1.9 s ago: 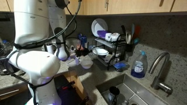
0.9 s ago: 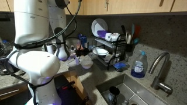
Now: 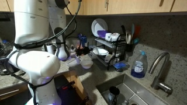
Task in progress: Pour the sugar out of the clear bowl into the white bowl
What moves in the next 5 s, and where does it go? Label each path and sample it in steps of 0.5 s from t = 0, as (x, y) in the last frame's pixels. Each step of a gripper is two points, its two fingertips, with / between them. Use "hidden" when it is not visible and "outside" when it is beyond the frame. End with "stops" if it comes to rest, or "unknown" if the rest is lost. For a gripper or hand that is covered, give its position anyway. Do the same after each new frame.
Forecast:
clear plastic bowl: (93, 52) (93, 51) (93, 51) (93, 51) (93, 51) (92, 51) (92, 51) (92, 51) (92, 50) (91, 49) (91, 48)
gripper: (92, 49)/(92, 50) (93, 49)/(92, 50) (93, 49)/(92, 49) (92, 48)/(92, 49) (92, 48)/(92, 49) (91, 49)/(91, 49) (90, 49)/(90, 49) (90, 49)/(90, 49) (90, 48)/(90, 49) (90, 49)/(90, 49) (89, 46)/(89, 46)

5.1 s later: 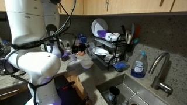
clear plastic bowl: (91, 48) (91, 52) (93, 54) (97, 55) (101, 52) (101, 53) (102, 57) (102, 61) (102, 64) stops
gripper: (89, 46)/(89, 47) (89, 50)/(89, 51) (91, 54)/(91, 54) (98, 53)/(97, 53) (102, 50)/(101, 50) (101, 51)/(101, 51) (101, 56)/(101, 56) (98, 64)/(98, 64) (96, 72)/(95, 72) (95, 75)/(95, 74) (94, 77)/(93, 77)

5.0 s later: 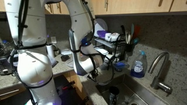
gripper: (94, 77)/(93, 77) (94, 76)/(93, 76) (94, 76)/(94, 76) (95, 75)/(94, 75) (95, 75)/(94, 74) (94, 74)/(94, 73) (95, 74)/(94, 73) (95, 74)/(95, 74) (96, 74)/(95, 73) (96, 74)/(96, 73) (98, 73)/(97, 72)

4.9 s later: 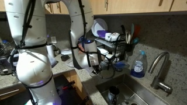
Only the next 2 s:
gripper: (98, 73)/(97, 72) (96, 73)/(95, 73) (96, 74)/(96, 73) (99, 75)/(95, 73) (101, 75)/(95, 70)

